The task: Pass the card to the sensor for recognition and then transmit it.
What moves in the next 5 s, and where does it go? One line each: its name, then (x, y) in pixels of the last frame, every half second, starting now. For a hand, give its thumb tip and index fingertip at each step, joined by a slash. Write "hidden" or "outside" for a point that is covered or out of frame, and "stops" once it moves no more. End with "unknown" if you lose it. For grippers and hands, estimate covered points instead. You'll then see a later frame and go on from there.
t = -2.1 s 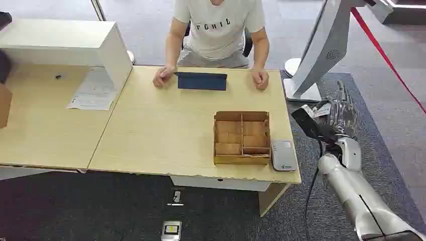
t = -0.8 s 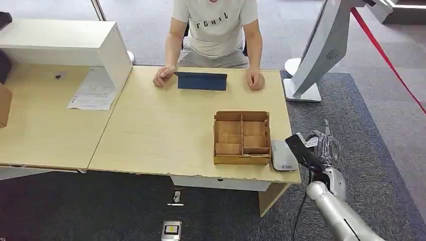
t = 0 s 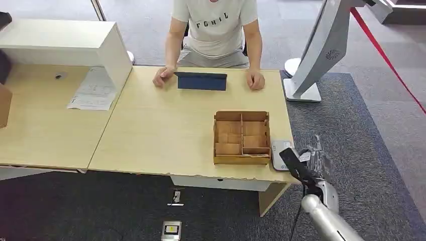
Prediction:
white ID card: (303, 157) (304, 160) (312, 135) (310, 109) (294, 106) (288, 100) (281, 94) (267, 87) (247, 79) hidden (246, 77)
robot hand: (300, 153)/(309, 150) (302, 156)/(310, 152) (309, 131)/(318, 127) (306, 105)/(315, 99) (291, 103)/(299, 97) (288, 100)/(294, 93) (285, 97)/(289, 89) (280, 107)/(289, 91) (274, 128)/(292, 97) (272, 133)/(290, 105) (270, 132)/(288, 104)
human hand on the right: (250, 84)/(253, 87) (250, 84)/(253, 87) (250, 84)/(253, 87) (254, 78)/(259, 84) (263, 72)/(269, 82) (267, 77)/(270, 86) (270, 82)/(272, 90) (259, 78)/(261, 86) (238, 69)/(242, 77) (238, 77)/(243, 87) (242, 62)/(249, 65)

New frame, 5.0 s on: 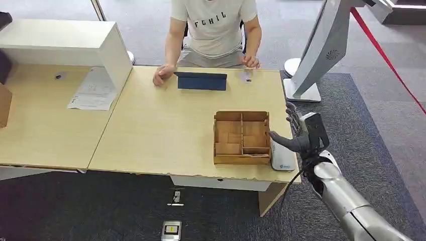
robot hand: (270, 132)/(288, 104) (269, 140)/(289, 107) (265, 150)/(286, 114) (259, 155)/(278, 118) (257, 163)/(270, 125) (256, 171)/(262, 132) (254, 174)/(256, 135) (251, 175)/(252, 136) (248, 176)/(248, 137) (250, 173)/(249, 135) (254, 169)/(253, 132)
human hand on the right: (242, 62)/(249, 65) (189, 39)/(187, 49) (185, 39)/(185, 53) stops

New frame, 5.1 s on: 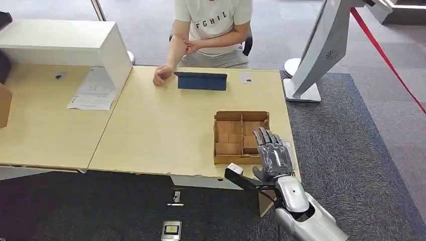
robot hand: (254, 168)/(254, 131) (254, 169)/(254, 133) (254, 171)/(254, 135) (256, 172)/(256, 136) (257, 171)/(258, 136) (258, 171)/(260, 136) (258, 170)/(259, 134) (257, 172)/(258, 136) (257, 168)/(257, 139) (259, 162)/(258, 151) (258, 155)/(257, 148)

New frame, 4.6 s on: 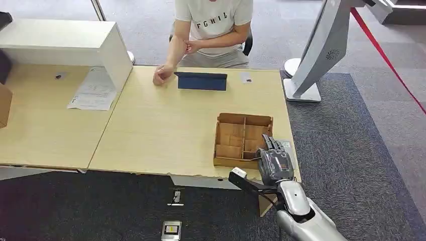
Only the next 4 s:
brown card: (258, 158) (255, 154) (253, 147) (251, 132) (247, 106) (251, 104) hidden (246, 68) (244, 75)
robot hand: (260, 160)/(258, 154) (258, 153)/(256, 147) (256, 144)/(255, 138) (255, 128)/(253, 122) (249, 100)/(247, 94) (252, 99)/(251, 91) (248, 108)/(249, 87) (280, 115)/(287, 83) (337, 111)/(345, 87)
human hand on the right: (184, 41)/(185, 53) (185, 42)/(185, 53) (188, 42)/(187, 52) (202, 45)/(202, 55) (239, 67)/(246, 74) (246, 93)/(254, 95) (250, 77)/(253, 83) (247, 64)/(248, 72) (244, 72)/(248, 81)

